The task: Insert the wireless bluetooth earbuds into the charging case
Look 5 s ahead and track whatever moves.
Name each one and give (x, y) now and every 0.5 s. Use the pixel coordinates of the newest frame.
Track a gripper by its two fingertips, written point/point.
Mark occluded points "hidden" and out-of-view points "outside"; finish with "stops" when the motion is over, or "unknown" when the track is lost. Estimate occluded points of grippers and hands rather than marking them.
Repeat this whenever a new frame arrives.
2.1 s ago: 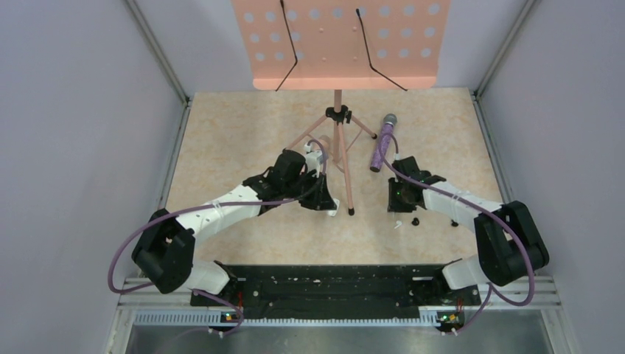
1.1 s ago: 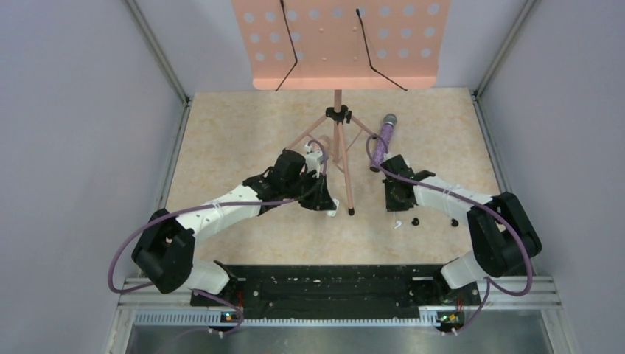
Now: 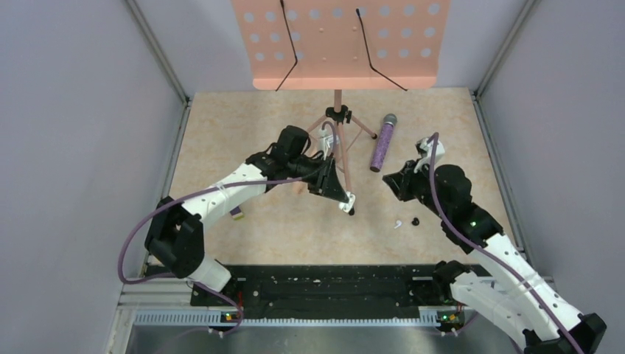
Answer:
white earbud: hidden (369, 174) (361, 176) (359, 178) (358, 180) (358, 180) (357, 180) (357, 182) (357, 187) (355, 191) (347, 200)
robot's left gripper: (345, 199)/(347, 199) (347, 189)/(349, 187) (348, 189)/(349, 187) (350, 189)/(351, 186) (350, 189)/(351, 186) (350, 188)/(351, 185) (351, 187)/(352, 184) (351, 188)/(351, 184) (351, 189)/(351, 186) (350, 190)/(351, 186) (343, 196)/(345, 194)
robot's right gripper: (386, 176)/(388, 175) (370, 175)/(371, 174) (362, 173)/(363, 172) (357, 183)/(358, 182) (359, 180)/(360, 179) (357, 179)/(358, 178) (357, 180)/(357, 178) (357, 182)/(358, 181) (357, 187)/(358, 186) (356, 192)/(374, 175) (381, 177)/(399, 176)

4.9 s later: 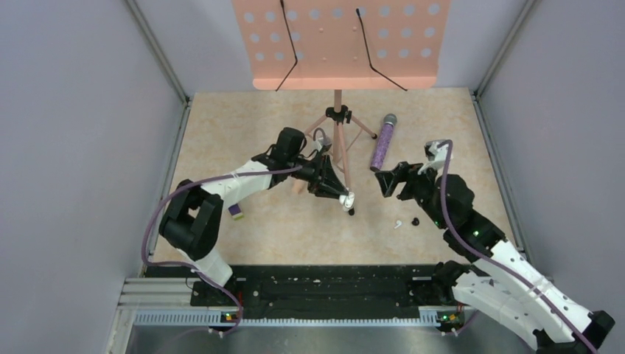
white charging case: (347, 200) (338, 197) (332, 196) (332, 196) (332, 197) (333, 198) stops
white earbud: (349, 200) (340, 197) (334, 196) (334, 196) (334, 197) (335, 198) stops
white earbud: (397, 224) hidden hidden hidden hidden hidden (384, 223) hidden (382, 217) stops
robot's left gripper: (345, 196)/(347, 193) (331, 194)/(334, 193) (329, 195)/(332, 194) (330, 194)/(332, 193) (330, 195)/(333, 194) (331, 195)/(334, 194) (332, 197)/(335, 196) stops
robot's right gripper: (377, 172)/(399, 169) (401, 216)/(413, 221) (396, 222)/(405, 226) (396, 222)/(402, 224) (387, 219)/(392, 221) (384, 217)/(388, 219) (384, 217)/(388, 219) (384, 221)/(388, 223) (380, 200)/(384, 201) (383, 216)/(392, 219) (379, 216)/(386, 219)

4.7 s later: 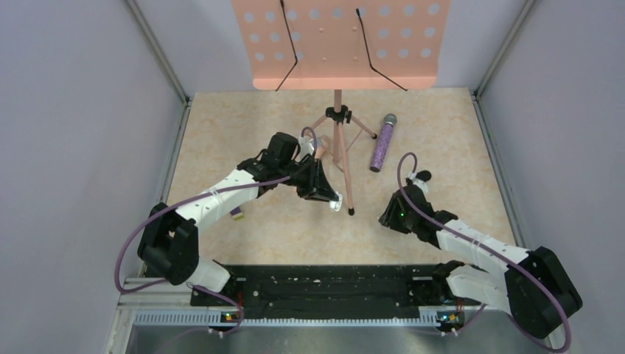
white earbud: hidden (379, 218) (380, 213) (379, 204) (374, 200) (371, 199) (370, 199) (369, 201) hidden hidden (371, 205)
robot's right gripper: (381, 219)/(389, 222) (378, 213)/(385, 215) (381, 210)/(382, 210) (387, 198)/(390, 199) (384, 200)/(394, 202) (379, 203)/(388, 204) (366, 190)/(374, 191) (362, 190)/(369, 191) (370, 206)/(376, 207) stops

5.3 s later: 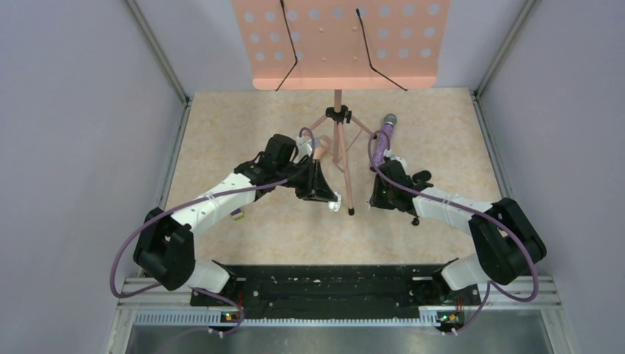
white earbud: (370, 206) (370, 204) hidden hidden hidden hidden (374, 200) hidden hidden hidden (399, 246)

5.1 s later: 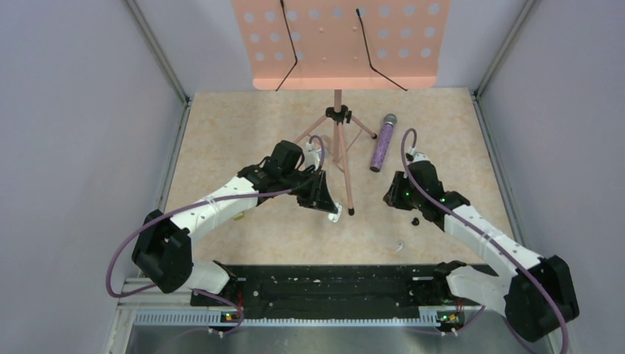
white earbud: (399, 246) (399, 246) (399, 246) (398, 246) (390, 236) (377, 220) (364, 223) (362, 226) (362, 227) (366, 228) (368, 229)
robot's right gripper: (385, 198)/(391, 199) (394, 225)/(406, 232) (397, 239)/(407, 247) (395, 242)/(402, 247) (395, 241)/(397, 243) (371, 203)/(373, 204) (370, 212)/(379, 215) (368, 217)/(377, 218) (359, 223)/(368, 224) (362, 218)/(364, 218) (373, 207)/(377, 207)

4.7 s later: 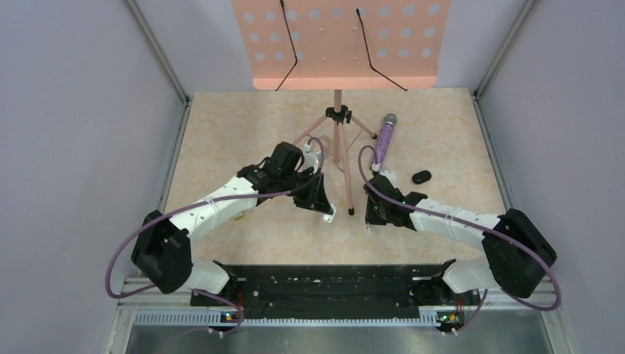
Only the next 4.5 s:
white earbud: (368, 228) (368, 230) hidden hidden hidden (374, 213) (373, 230) (370, 232) (369, 230) (371, 225)
robot's right gripper: (366, 218)/(367, 218) (368, 213)/(377, 212) (365, 228)/(373, 227) (365, 226)/(369, 226) (368, 216)/(369, 216) (375, 207)/(376, 207) (383, 215)/(390, 218) (375, 229)/(382, 230) (371, 229)/(376, 229) (372, 225)/(372, 225)

